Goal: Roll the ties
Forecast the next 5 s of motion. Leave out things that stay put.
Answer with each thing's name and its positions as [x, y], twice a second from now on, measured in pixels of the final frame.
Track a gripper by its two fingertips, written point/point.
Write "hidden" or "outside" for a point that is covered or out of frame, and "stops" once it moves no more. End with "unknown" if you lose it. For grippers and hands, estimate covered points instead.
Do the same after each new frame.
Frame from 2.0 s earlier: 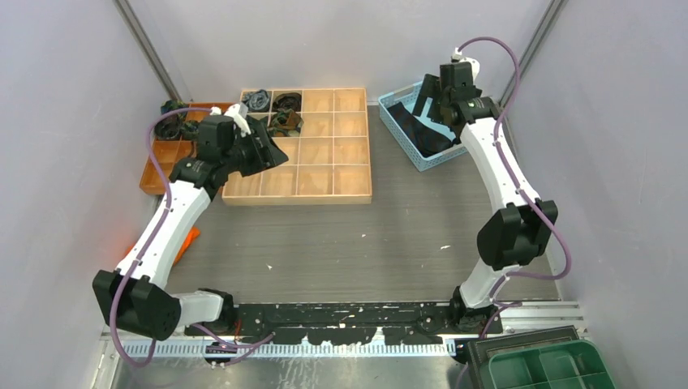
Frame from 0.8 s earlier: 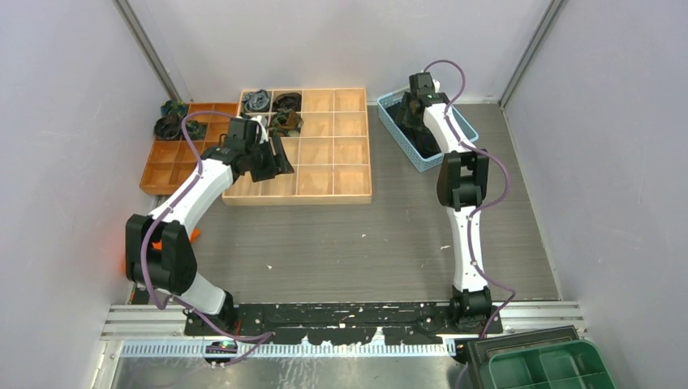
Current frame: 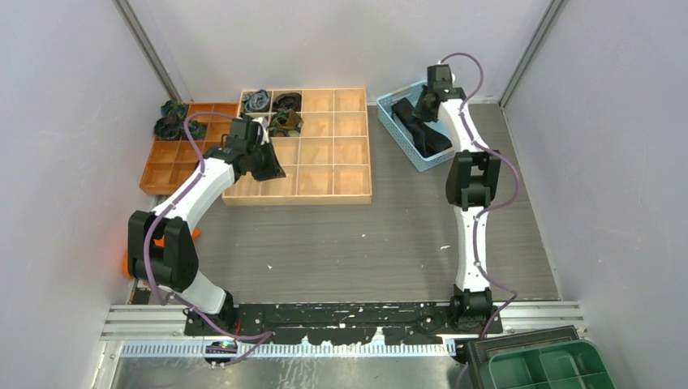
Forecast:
dark patterned tie: [421, 128] [428, 121] [428, 126] [397, 214] [367, 253] [350, 257] [348, 257] [346, 261] [342, 265] stops
robot's left gripper: [283, 174]/[283, 174] [278, 166]/[278, 166] [273, 163]/[273, 163] [257, 188]/[257, 188] [220, 212]/[220, 212] [211, 214]/[211, 214] [257, 219]/[257, 219] [244, 193]/[244, 193] [233, 202]/[233, 202] stops
robot's right gripper: [416, 118]/[416, 118] [429, 76]/[430, 76] [441, 91]/[442, 91] [399, 189]/[400, 190] [330, 244]/[331, 244] [294, 229]/[319, 221] [355, 241]/[381, 235] [350, 275]/[373, 266] [356, 277]/[359, 275] [328, 278]/[329, 277] [321, 274]/[342, 261]

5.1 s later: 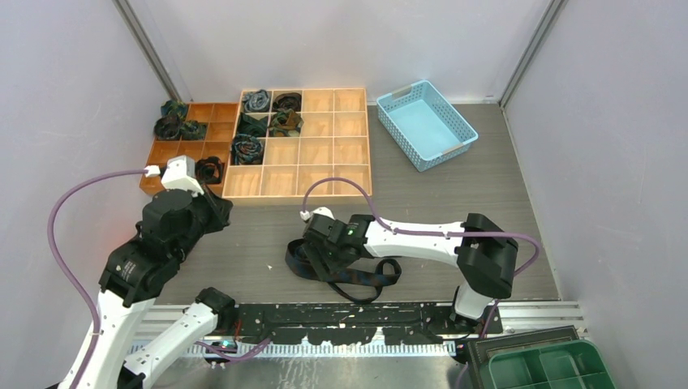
dark patterned tie: [341, 267] [341, 267] [333, 257] [322, 255] [321, 255] [332, 247] [349, 236] [356, 233] stops
robot's left gripper: [229, 202]/[229, 202] [227, 200]/[227, 200] [209, 194]/[209, 194] [194, 192]/[194, 192] [252, 211]/[253, 211] [273, 226]/[273, 226] [310, 226]/[311, 226] [325, 230]/[340, 237] [323, 243]/[343, 252] [335, 253]/[338, 255] [304, 232]/[304, 232]
robot's right gripper: [323, 275]/[345, 260] [339, 281]/[340, 280] [305, 262]/[305, 262] [244, 267]/[265, 250] [331, 230]/[338, 228] [356, 239]/[356, 239] [389, 222]/[392, 222] [377, 222]/[391, 222] stops

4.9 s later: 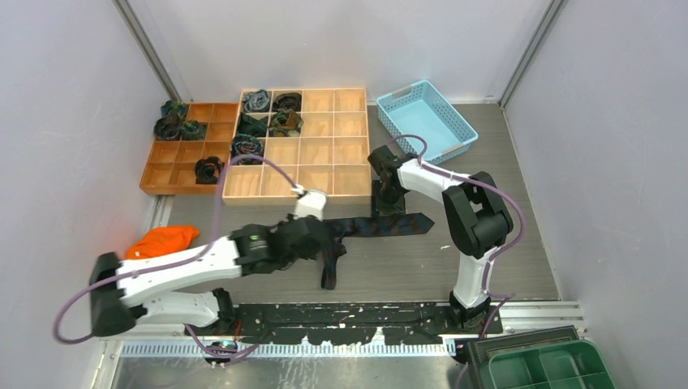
dark patterned tie: [356, 231] [344, 229] [331, 232] [331, 232] [332, 231] [339, 229] [342, 229] [345, 228] [363, 223] [376, 219] [376, 219]
robot's left gripper: [312, 237]/[313, 237] [229, 236]/[233, 235] [209, 231]/[218, 228] [211, 217]/[215, 216] [211, 216]/[215, 214] [233, 210]/[237, 209] [237, 211]/[242, 210] [253, 207]/[257, 207] [267, 203]/[271, 202] [243, 198]/[248, 197] [209, 194]/[215, 192]
robot's right gripper: [378, 221]/[392, 221] [377, 218]/[392, 219] [349, 212]/[371, 208] [325, 242]/[340, 236] [340, 232]/[340, 232] [405, 206]/[414, 205] [411, 212]/[412, 212] [400, 224]/[400, 224] [434, 219]/[434, 219] [405, 181]/[419, 183] [321, 209]/[335, 204]

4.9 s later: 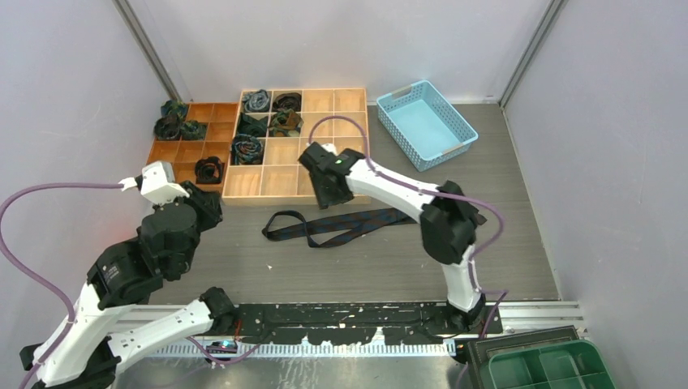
robot's left gripper: [210, 193]/[216, 191] [196, 202]/[202, 199] [194, 205]/[201, 203] [185, 208]/[191, 206] [180, 211]/[186, 208] [184, 213]/[191, 210] [277, 201]/[279, 201] [306, 230]/[306, 230] [285, 227]/[285, 227] [269, 225]/[269, 225] [244, 210]/[244, 209]
robot's right gripper: [327, 206]/[341, 201] [303, 220]/[316, 214] [307, 223]/[307, 223] [290, 213]/[290, 212] [286, 209]/[286, 209] [281, 227]/[300, 210] [375, 184]/[380, 183] [434, 200]/[434, 200] [442, 212]/[442, 212] [461, 217]/[461, 217] [402, 174]/[402, 174]

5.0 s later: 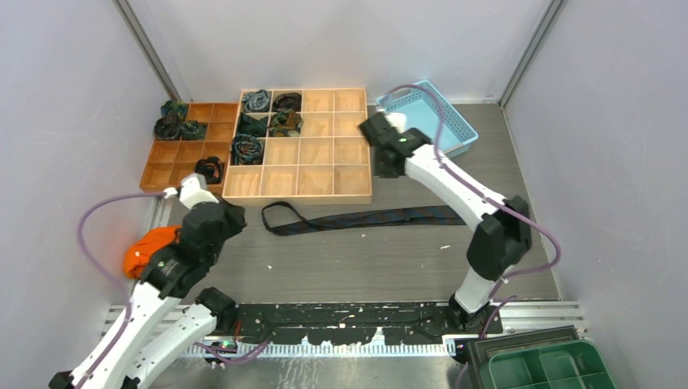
robot's left gripper: [240, 208]/[240, 207] [205, 215]/[206, 215] [200, 220]/[201, 219] [199, 220]/[200, 219] [197, 221]/[199, 221] [190, 225]/[192, 224] [208, 212]/[210, 211] [239, 191]/[241, 191] [247, 193]/[249, 192] [254, 200]/[255, 199] [257, 215]/[258, 215]
robot's right gripper: [390, 173]/[390, 173] [323, 192]/[323, 192] [321, 194]/[321, 194] [311, 202]/[311, 202] [304, 210]/[304, 210] [297, 242]/[297, 242] [313, 223]/[313, 223] [407, 222]/[408, 223] [417, 231]/[417, 231] [447, 216]/[447, 216] [468, 202]/[468, 202]

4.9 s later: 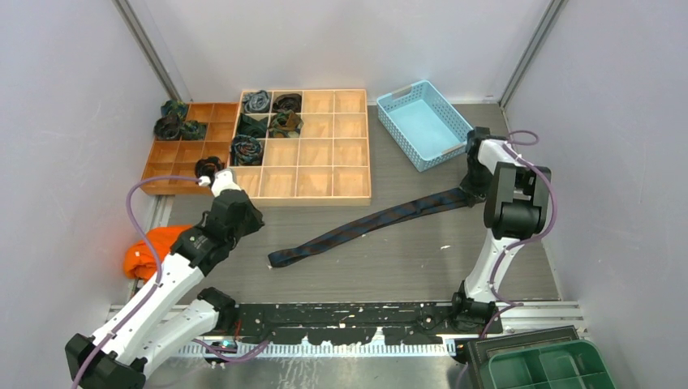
robot's left gripper: [256, 213]/[258, 213] [266, 217]/[266, 217] [268, 220]/[268, 220] [271, 228]/[271, 228] [252, 221]/[252, 221] [239, 228]/[239, 228] [152, 212]/[152, 212] [138, 223]/[138, 222] [139, 224]/[140, 224] [142, 226]/[143, 225] [155, 225]/[155, 224]
robot's right gripper: [471, 205]/[471, 205] [390, 215]/[390, 215] [387, 231]/[387, 231] [403, 222]/[404, 222] [354, 243]/[354, 243] [337, 236]/[338, 236] [289, 226]/[303, 221] [266, 249]/[284, 237] [259, 257]/[276, 245] [266, 253]/[274, 247] [271, 248]/[274, 246]

